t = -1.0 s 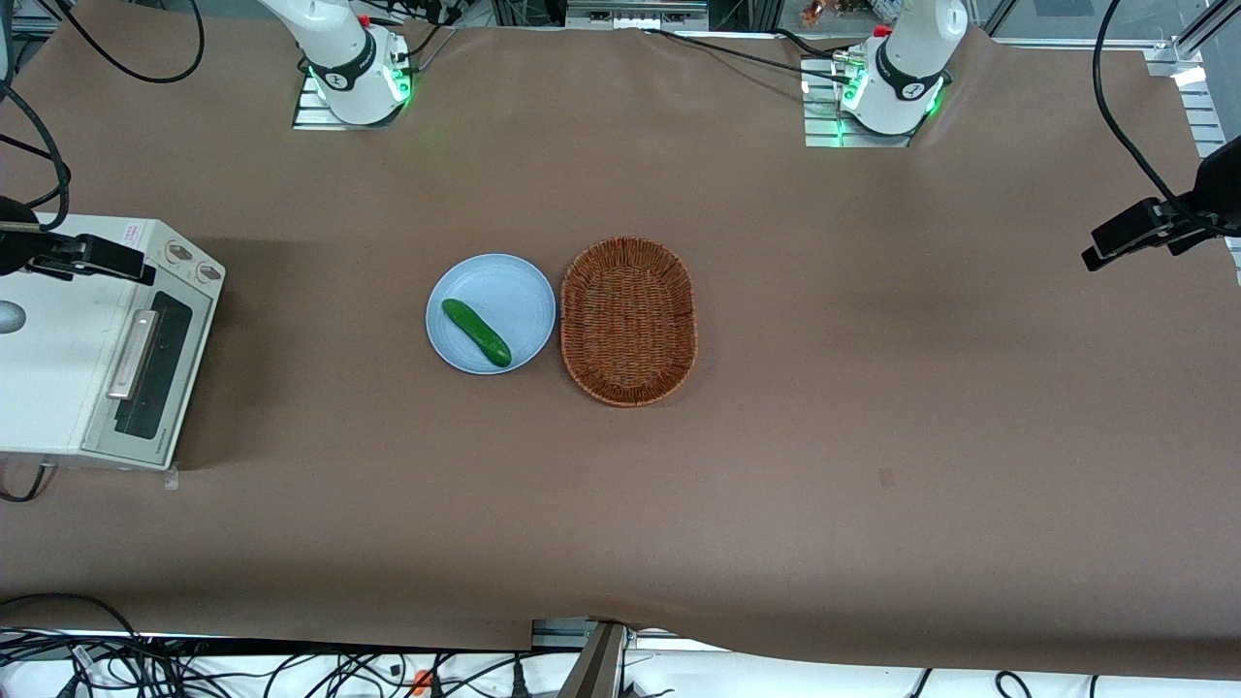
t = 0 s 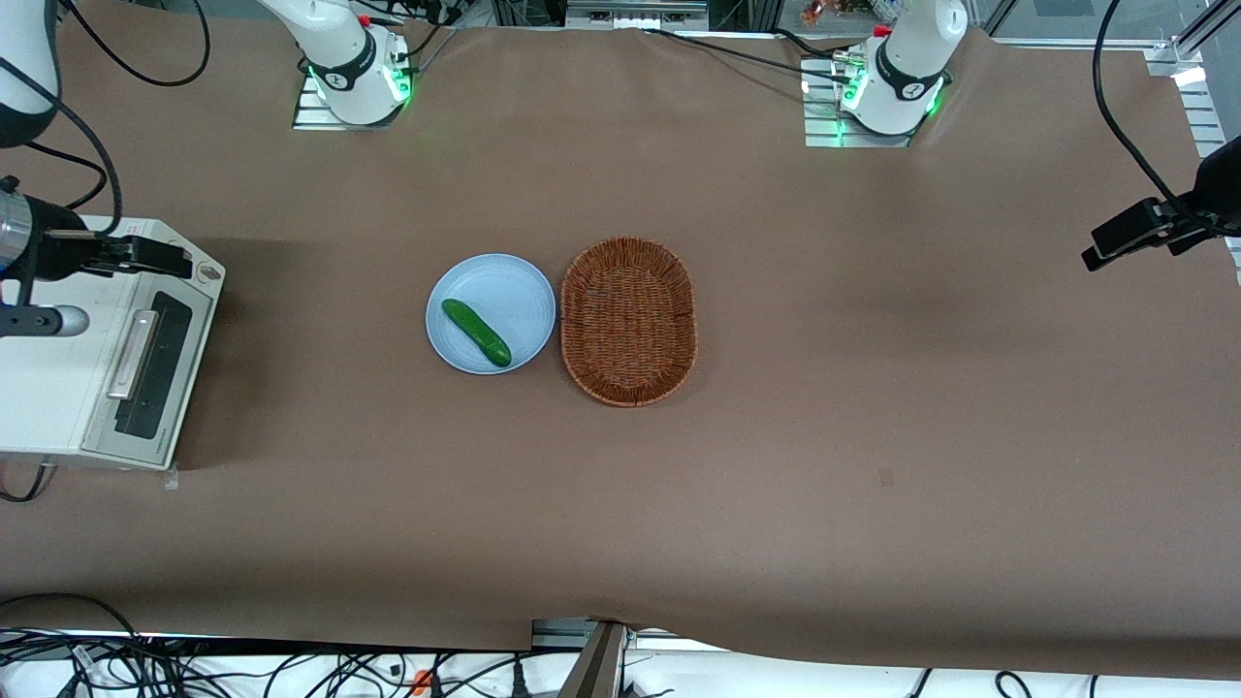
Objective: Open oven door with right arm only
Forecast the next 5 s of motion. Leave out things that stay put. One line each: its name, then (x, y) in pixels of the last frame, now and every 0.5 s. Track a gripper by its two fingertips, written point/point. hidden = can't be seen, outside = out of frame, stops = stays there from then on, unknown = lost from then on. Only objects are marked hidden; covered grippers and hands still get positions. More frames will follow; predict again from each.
gripper: (116, 269)/(187, 270) (145, 287)/(216, 287) (159, 333)/(228, 325) (153, 355)/(186, 348) (150, 355)/(151, 355) (142, 345)/(143, 345) (127, 337)/(128, 337) (128, 340)/(128, 339) (130, 341)/(131, 340) (156, 345)/(157, 345) (190, 353)/(190, 353)

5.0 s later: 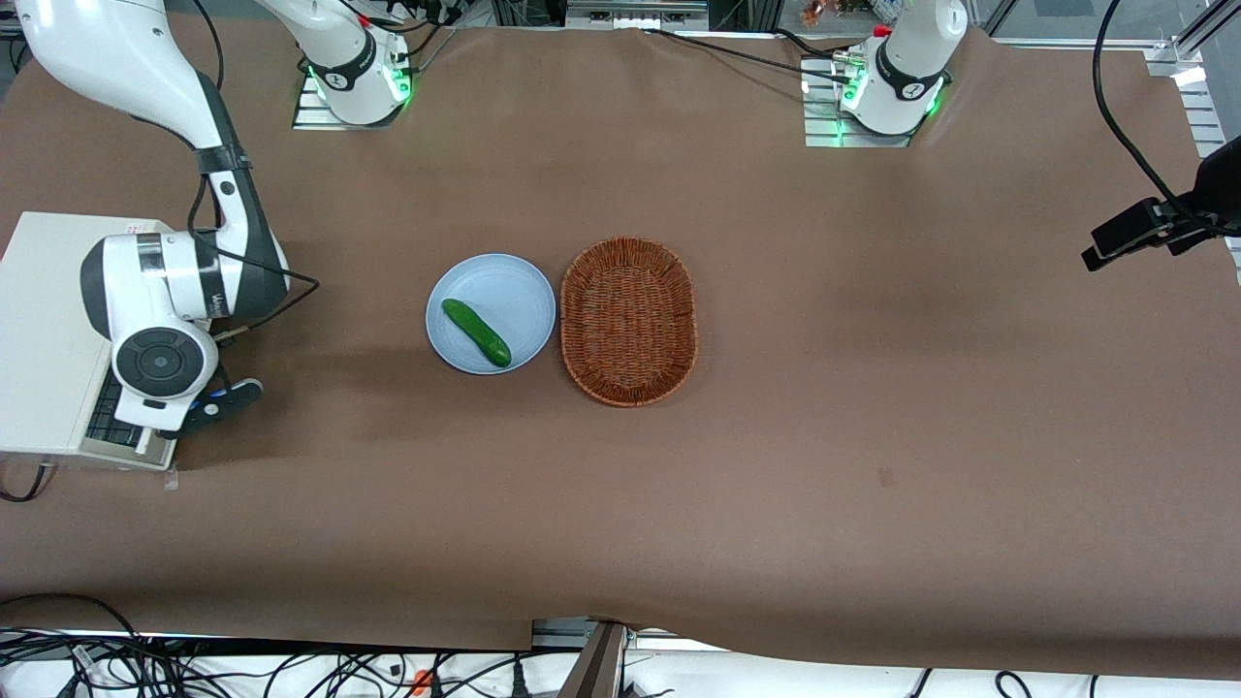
toaster oven door: (171, 368) (192, 370) (210, 373) (221, 377) (229, 380) stops
gripper: (185, 352)/(186, 352) (239, 366)/(240, 366) (267, 375)/(267, 374) (283, 379)/(283, 379) (293, 374)/(294, 374) (300, 368)/(300, 368) (262, 379)/(289, 375) (191, 357)/(252, 345) (119, 316)/(189, 304) (77, 279)/(153, 268) (67, 250)/(144, 242)

